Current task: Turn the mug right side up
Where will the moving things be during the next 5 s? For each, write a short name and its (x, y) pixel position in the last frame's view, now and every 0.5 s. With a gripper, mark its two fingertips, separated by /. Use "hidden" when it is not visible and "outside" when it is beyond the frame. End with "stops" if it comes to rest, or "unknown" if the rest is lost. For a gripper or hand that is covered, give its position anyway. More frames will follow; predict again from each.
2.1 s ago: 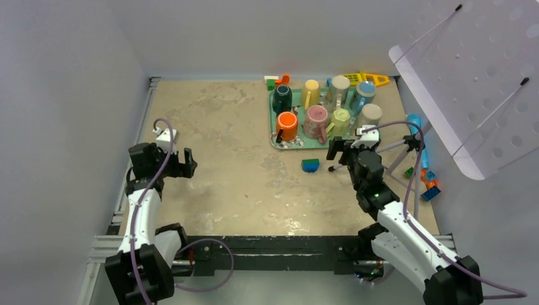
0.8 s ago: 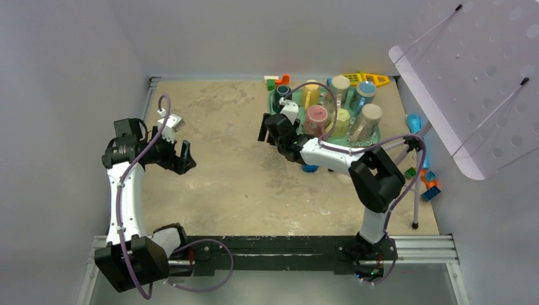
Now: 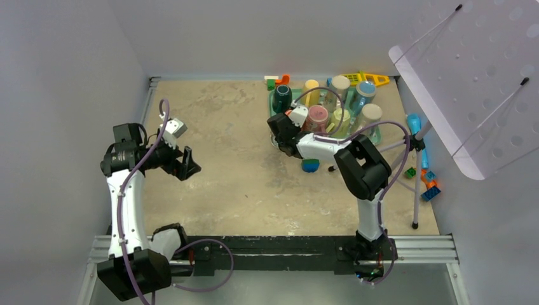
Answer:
orange mug: (286, 126) (288, 113) (253, 96) (223, 105) (196, 118) (169, 133) stops
pink patterned mug: (316, 123) (316, 123) (316, 123) (316, 123) hidden hidden (316, 123) (315, 123) (304, 118) (252, 103) (231, 97)
robot's left gripper: (183, 154)/(201, 167) (184, 146)/(201, 157) (206, 124)/(216, 135) (212, 114)/(215, 117) (197, 114)/(198, 115) (175, 136)/(176, 136) (175, 135)/(177, 136) (170, 119)/(180, 125) (185, 113)/(197, 120) (219, 115)/(224, 123) (223, 109)/(225, 114)
robot's right gripper: (285, 134)/(286, 134) (286, 128)/(288, 128) (253, 113)/(255, 112) (221, 130)/(222, 129) (232, 129)/(246, 121) (301, 133)/(319, 130) (318, 134)/(327, 134) (320, 132)/(322, 132) (315, 127)/(318, 126) (259, 118)/(261, 117) (236, 117)/(238, 116)

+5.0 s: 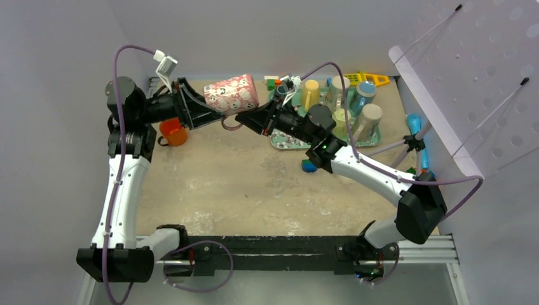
pink patterned mug: (231, 97) (212, 101) (196, 135) (196, 130) stops
dark green mug: (282, 100) (282, 100) (282, 100) hidden (284, 101) (286, 89) (270, 70) (237, 86) (213, 98) (172, 160) (165, 160)
robot's left gripper: (224, 109)/(225, 114) (211, 109)/(213, 110) (200, 136)/(201, 137) (200, 132)/(203, 134) (200, 122)/(207, 128) (212, 112)/(223, 121) (230, 99)/(235, 104) (230, 94)/(231, 97) (212, 107)/(213, 107) (174, 166)/(175, 167) (170, 164)/(171, 165)
robot's right gripper: (236, 117)/(237, 116) (246, 115)/(263, 109) (270, 100)/(293, 100) (269, 102)/(287, 105) (283, 107)/(287, 108) (285, 111)/(287, 111) (265, 85)/(266, 84) (240, 106)/(240, 105) (247, 95)/(266, 88) (294, 95)/(315, 96) (300, 95)/(314, 99)

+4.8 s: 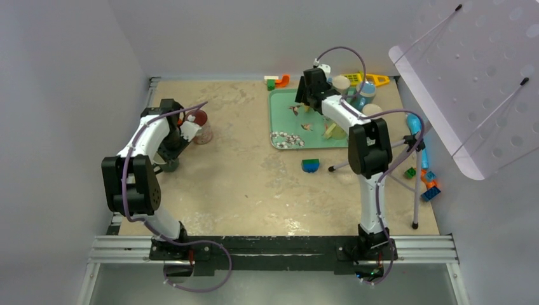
yellow mug: (310, 94) (310, 94) (308, 94) (281, 90) (244, 85) (224, 89) (222, 109) (224, 126) stops
pale lime mug: (339, 123) (339, 123) (339, 123) (339, 123) (339, 123) (339, 123) (339, 123) (339, 123) hidden hidden (275, 83)
robot's left gripper: (170, 164)/(171, 165) (168, 156)/(177, 163) (172, 147)/(183, 155) (201, 99)/(217, 112) (219, 86)/(220, 93) (224, 84)/(225, 84) (232, 131)/(233, 132) (231, 133)/(232, 134) (228, 127)/(238, 137) (220, 112)/(234, 126) (224, 110)/(237, 123)
robot's right gripper: (301, 98)/(317, 102) (305, 98)/(313, 101) (307, 103)/(308, 104) (279, 75)/(280, 75) (237, 107)/(237, 105) (233, 108)/(244, 99) (300, 106)/(324, 109) (311, 118)/(332, 126) (323, 129)/(339, 137) (329, 131)/(332, 132) (277, 103)/(280, 102)

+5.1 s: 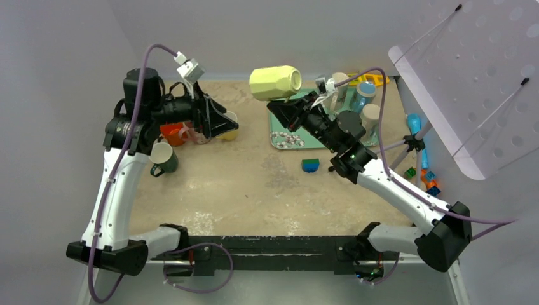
pale lime mug: (275, 83) (248, 102) (224, 115) (199, 143) (195, 152) stops
cream and teal coral-print mug: (336, 91) (336, 91) (336, 91) (336, 91) (336, 91) (336, 91) hidden (281, 81) (256, 97) (228, 108) (227, 147)
robot's left gripper: (227, 110)/(238, 123) (238, 105)/(238, 110) (216, 111)/(218, 112) (199, 156)/(200, 157) (200, 158)/(203, 161) (198, 143)/(207, 152) (213, 124)/(227, 138) (235, 103)/(244, 113) (245, 103)/(246, 104) (225, 116)/(226, 116) (224, 155)/(225, 157)
robot's right gripper: (269, 103)/(272, 102) (243, 125)/(244, 122) (249, 109)/(269, 100) (310, 98)/(330, 101) (322, 102)/(340, 105) (331, 106)/(335, 107) (311, 106)/(314, 106) (272, 102)/(274, 100) (250, 118)/(251, 115) (277, 101)/(300, 98) (321, 118)/(342, 123)

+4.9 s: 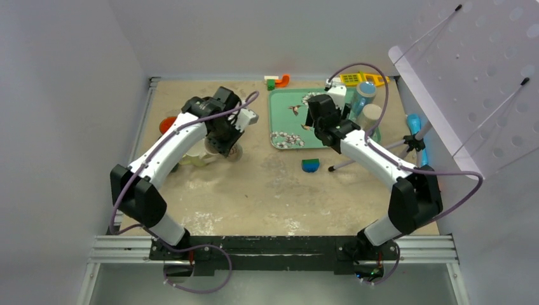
tall cream floral mug: (366, 122) (366, 122) (366, 122) (365, 121) (354, 115) (307, 94) (288, 75) (284, 53) (267, 46) (268, 46) (244, 39)
robot's left gripper: (225, 153)/(227, 154) (224, 159)/(225, 160) (223, 150)/(229, 158) (224, 147)/(230, 156) (226, 148)/(232, 158) (224, 126)/(234, 139) (240, 126)/(244, 133) (240, 105)/(247, 118) (214, 76)/(234, 107) (185, 72)/(200, 94) (174, 76)/(204, 99)
robot's right gripper: (317, 116)/(338, 121) (337, 122)/(358, 133) (347, 123)/(364, 136) (351, 129)/(358, 134) (343, 128)/(346, 130) (285, 110)/(289, 110) (274, 95)/(277, 94) (270, 77)/(272, 75) (253, 55)/(254, 54) (251, 51)/(253, 51) (239, 43)/(239, 42)

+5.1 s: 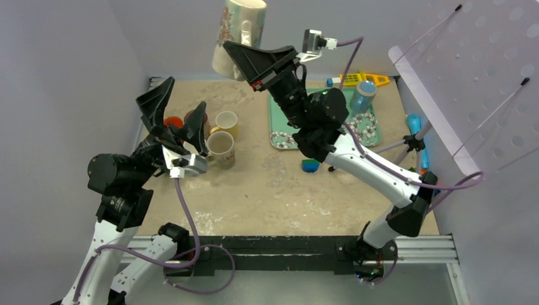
tall cream floral mug: (238, 38) (199, 60) (192, 79) (195, 107) (192, 183) (190, 194) (190, 193) (190, 180) (190, 179) (189, 178) (186, 177)
robot's left gripper: (175, 77)/(205, 101) (170, 73)/(199, 93) (175, 78)/(178, 79) (183, 90)/(185, 94) (189, 174)/(191, 178) (186, 182)/(188, 185) (185, 186)/(187, 188) (183, 174)/(185, 176) (183, 173)/(188, 177) (184, 170)/(190, 177) (185, 158)/(192, 166)
robot's right gripper: (225, 42)/(225, 42) (184, 67)/(184, 67) (187, 80)/(185, 80) (192, 96)/(204, 97) (260, 90)/(281, 88) (280, 101)/(303, 103) (325, 94)/(346, 101) (342, 89)/(360, 98) (354, 96)/(371, 107) (355, 93)/(370, 102) (353, 95)/(366, 102)

